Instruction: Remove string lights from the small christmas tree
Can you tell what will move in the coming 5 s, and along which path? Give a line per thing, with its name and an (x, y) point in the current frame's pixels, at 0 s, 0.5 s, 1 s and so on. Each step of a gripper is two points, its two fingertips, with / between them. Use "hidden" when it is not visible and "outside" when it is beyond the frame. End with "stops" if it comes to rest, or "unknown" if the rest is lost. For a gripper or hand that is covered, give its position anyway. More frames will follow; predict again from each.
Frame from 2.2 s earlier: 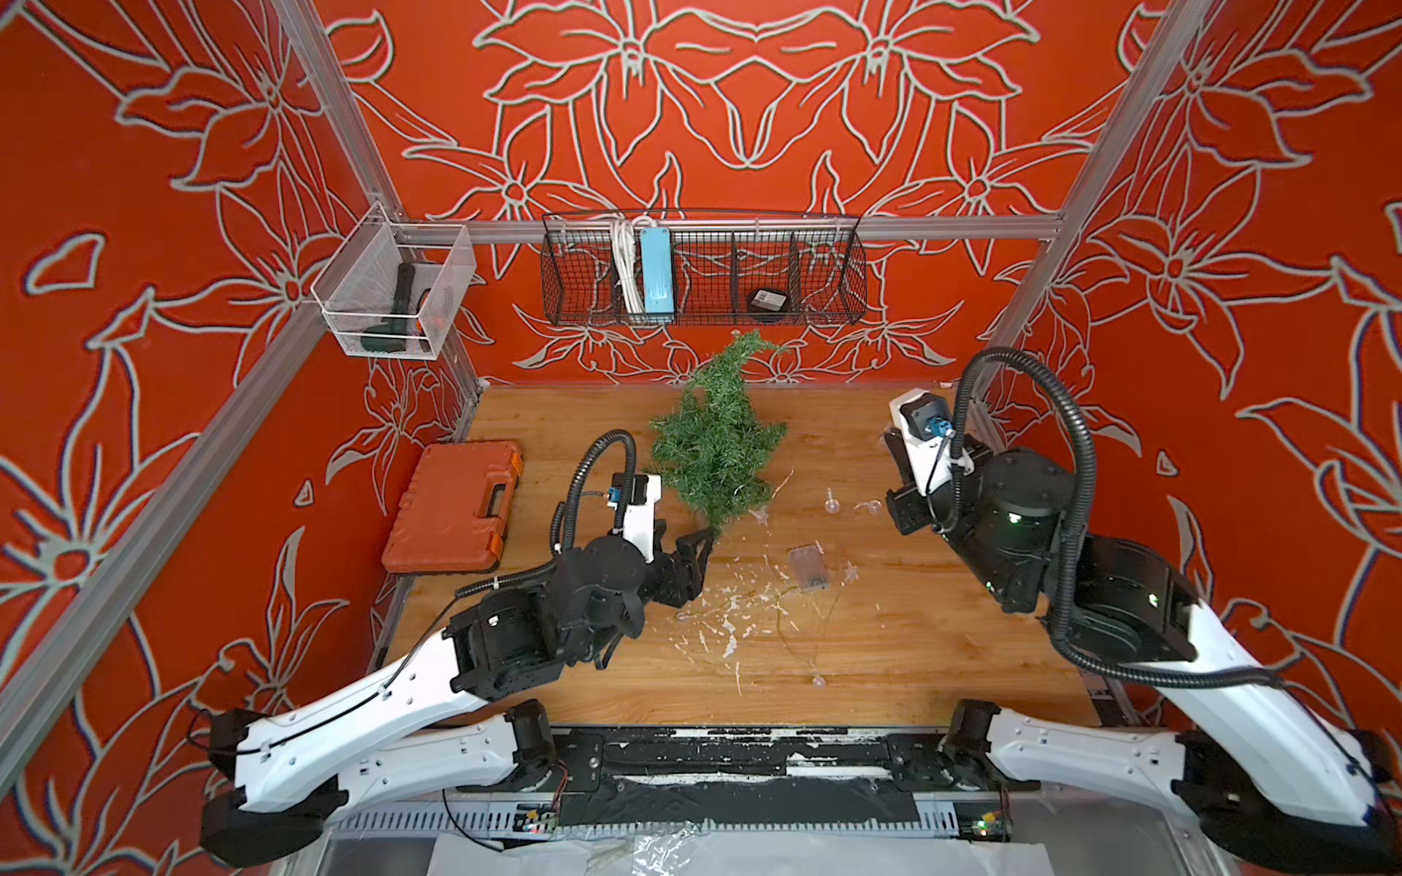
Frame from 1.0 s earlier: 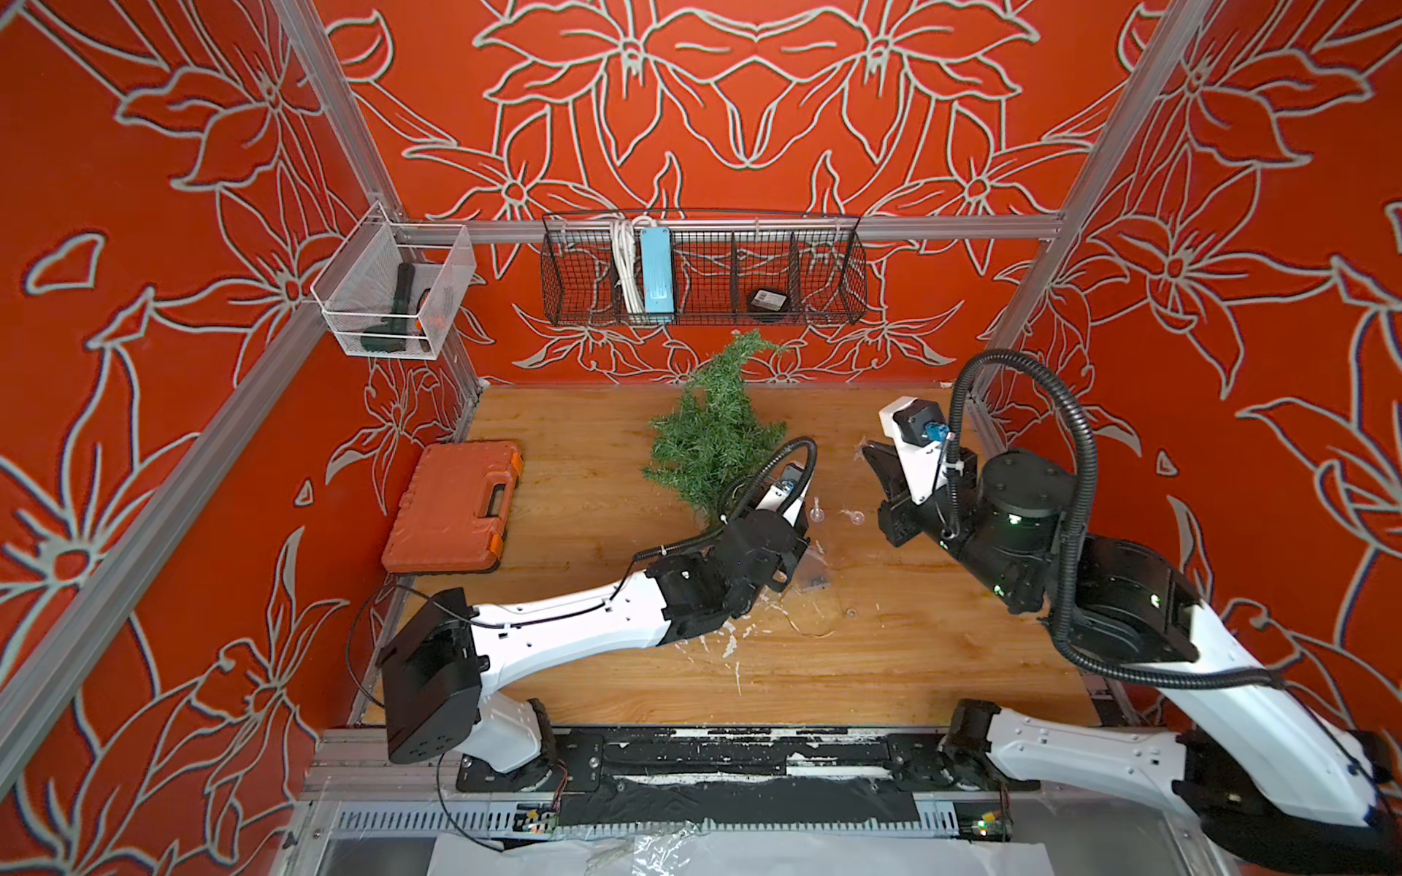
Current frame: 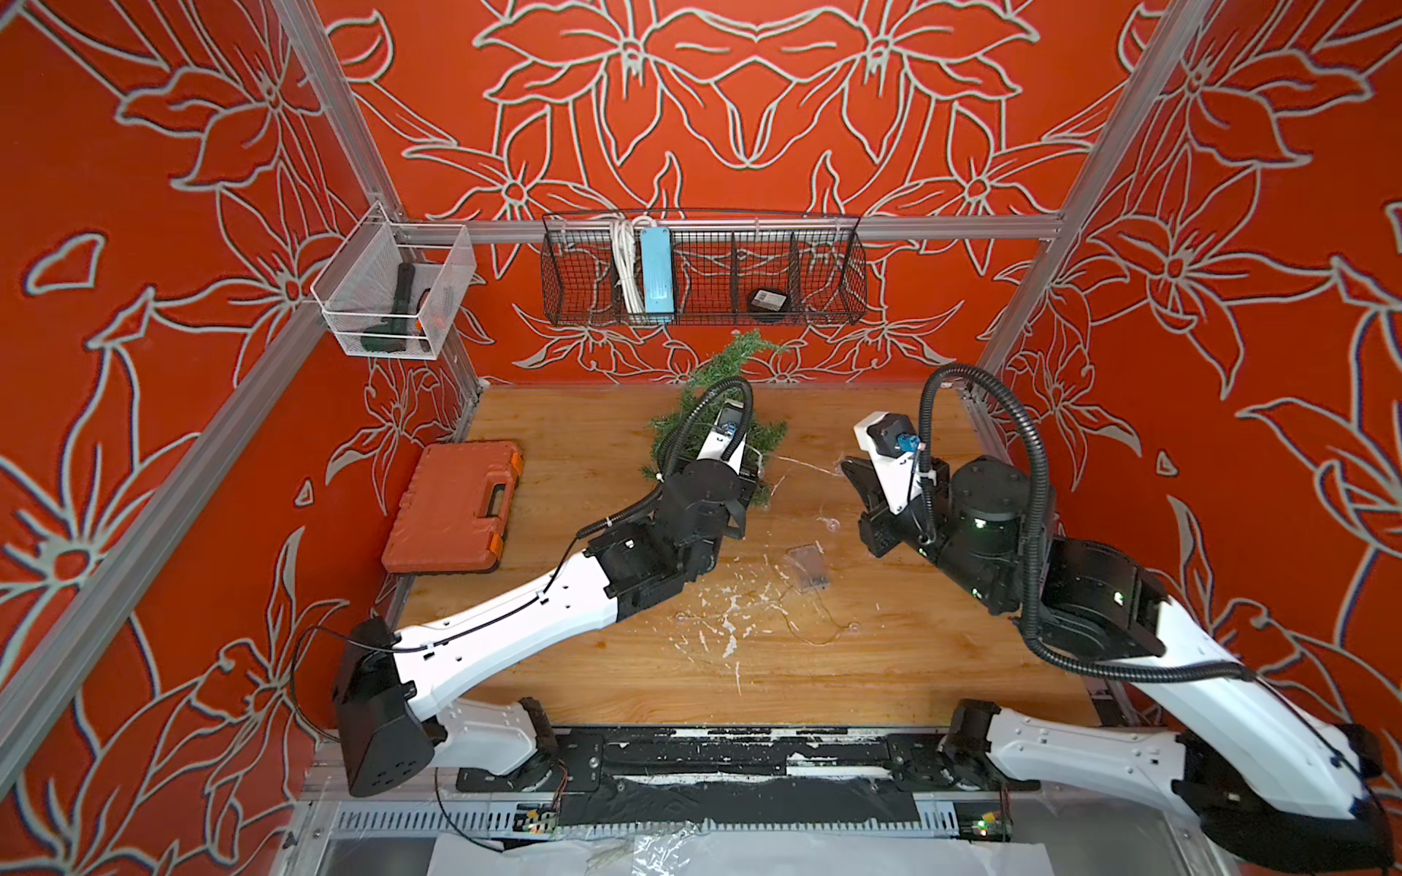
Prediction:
string lights with battery box: (808, 545) (810, 543) (817, 548) (815, 550) (815, 543) (817, 530) (815, 499) (813, 453) (810, 440) (818, 431) (815, 451)
robot's left gripper: (725, 434)/(727, 434) (784, 414)/(786, 414) (857, 420)/(858, 421) (864, 403)/(866, 404) (887, 391)/(889, 392) (872, 373)/(874, 374) (835, 370)/(855, 377) (798, 360)/(837, 370) (780, 367)/(822, 378) (733, 315)/(781, 322) (703, 338)/(752, 342)
robot's right gripper: (843, 463)/(846, 462) (851, 465)/(853, 464) (867, 480)/(869, 478) (844, 473)/(859, 465) (836, 459)/(852, 453) (855, 392)/(856, 392) (833, 328)/(834, 327) (800, 275)/(801, 275) (801, 250)/(801, 250) (826, 250)/(827, 250) (834, 289)/(834, 289)

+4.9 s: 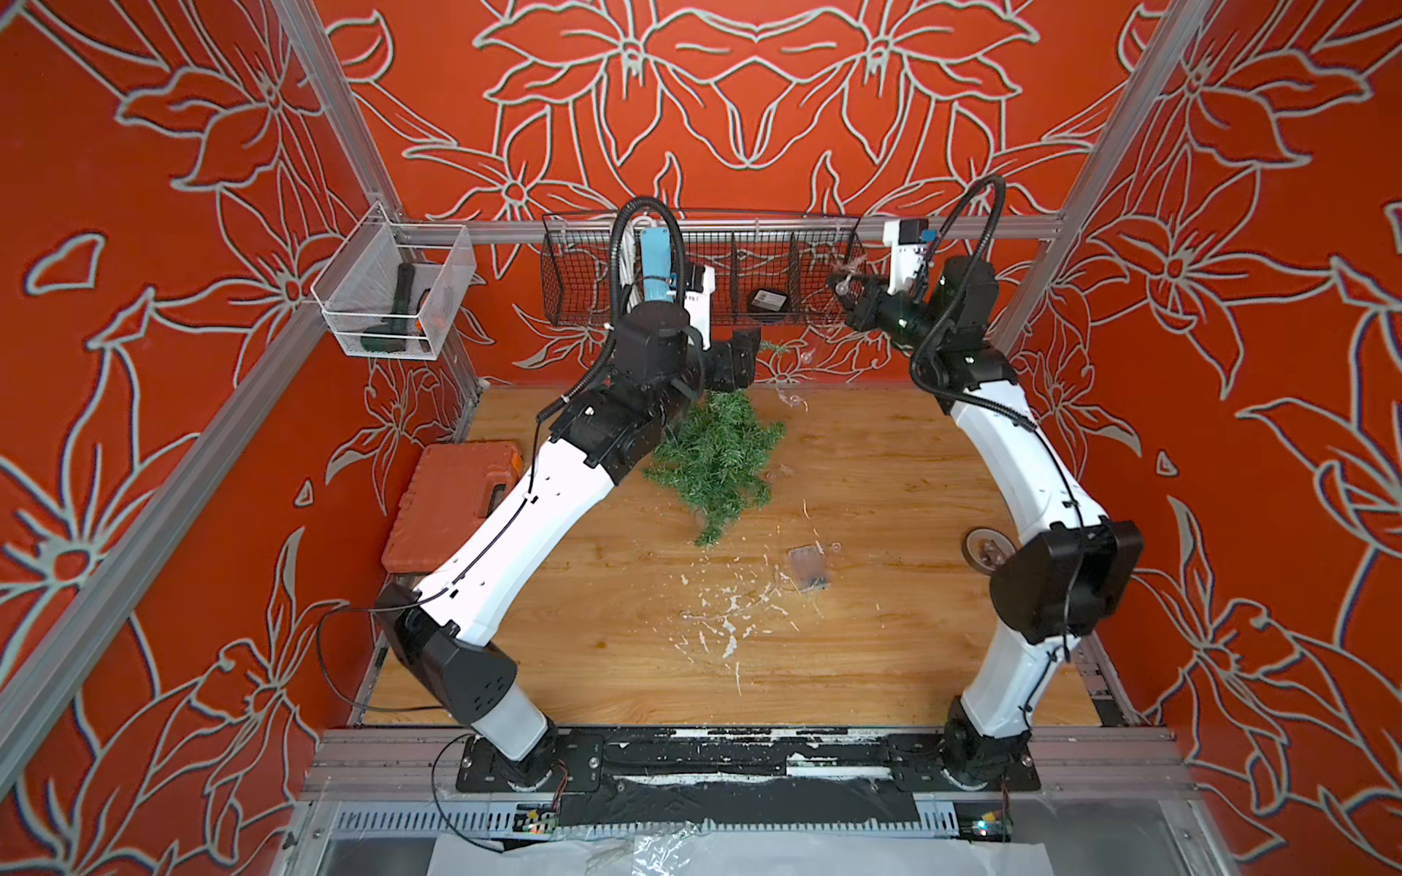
string lights with battery box: (815, 442) (815, 504) (813, 542) stops
robot's left gripper: (708, 327)/(757, 331) (639, 376)/(690, 374) (584, 434)/(632, 419) (540, 450)/(593, 422) (517, 489)/(571, 471) (534, 535)/(587, 526) (545, 524)/(598, 521) stops
robot's right gripper: (830, 276)/(831, 276) (829, 394)/(830, 394) (833, 507)/(840, 510) (852, 472)/(901, 492) (890, 454)/(944, 480) (896, 463)/(954, 483) (931, 504)/(991, 513) (910, 508)/(966, 514) stops

